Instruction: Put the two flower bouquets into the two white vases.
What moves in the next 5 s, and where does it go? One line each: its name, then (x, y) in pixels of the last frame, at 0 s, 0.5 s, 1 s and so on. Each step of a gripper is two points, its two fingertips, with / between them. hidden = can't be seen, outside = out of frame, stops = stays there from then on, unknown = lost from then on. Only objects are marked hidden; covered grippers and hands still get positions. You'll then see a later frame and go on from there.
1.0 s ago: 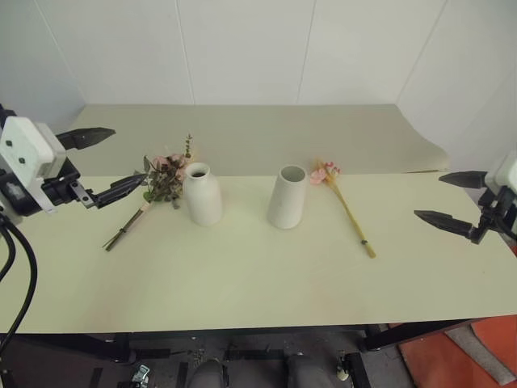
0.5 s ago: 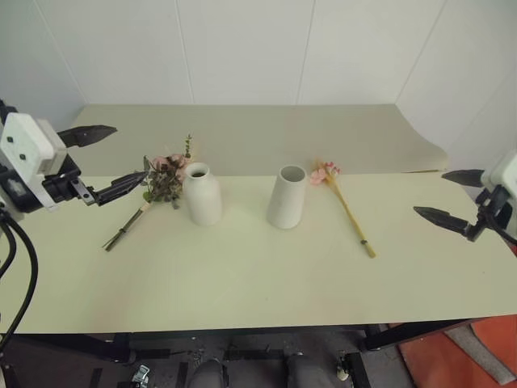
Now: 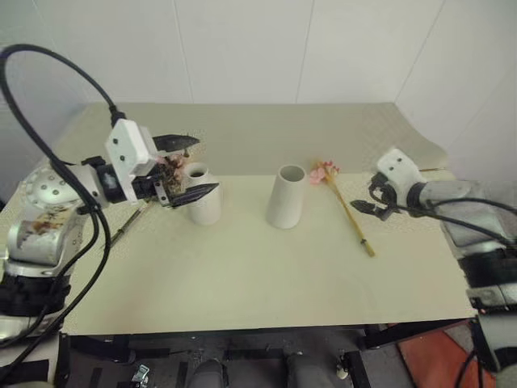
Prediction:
pink rose bouquet: (158, 188) (158, 188) (158, 188) (158, 188) (158, 188) (158, 188) (158, 188) (159, 188) (152, 164) (129, 105) (88, 31)
yellow wheat bouquet with pink flowers: (341, 200) (342, 201) (347, 176) (380, 50) (323, 57) (292, 120) (303, 116) (307, 113) (312, 113) stops
left gripper: (200, 141)/(219, 184) (211, 152)/(227, 195) (207, 154)/(223, 197) (190, 150)/(209, 192) (172, 155)/(192, 196) (170, 154)/(191, 195) (131, 132)/(166, 164) (119, 172)/(151, 190) (127, 178)/(148, 188) (129, 141)/(139, 143) (116, 62)/(122, 58)
right gripper: (371, 180)/(350, 203) (348, 174)/(337, 204) (349, 163)/(346, 186) (377, 75)/(370, 74) (318, 84)/(311, 81) (308, 116)/(292, 118) (311, 178)/(294, 206) (312, 189)/(297, 225) (309, 184)/(293, 219) (313, 183)/(296, 217) (315, 182)/(296, 215)

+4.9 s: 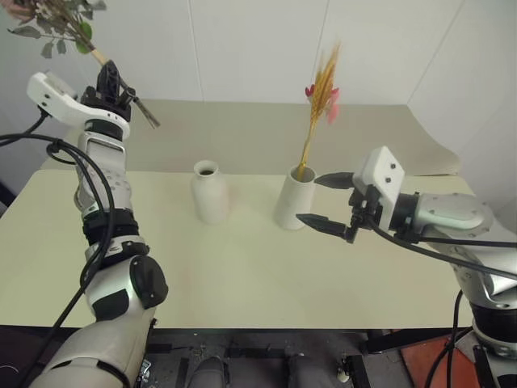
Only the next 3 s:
pink rose bouquet: (75, 32) (133, 31) (161, 52) (188, 60) (205, 76) (215, 105) (217, 113)
left gripper: (106, 64)/(112, 61) (152, 63)/(158, 59) (178, 96)/(183, 94) (197, 112)/(203, 111) (205, 118)/(213, 120) (181, 116)/(197, 129) (157, 141)/(179, 170)
right gripper: (313, 181)/(296, 215) (320, 183)/(299, 216) (324, 181)/(302, 214) (326, 183)/(303, 214) (328, 179)/(306, 212) (329, 178)/(307, 212) (354, 185)/(333, 219)

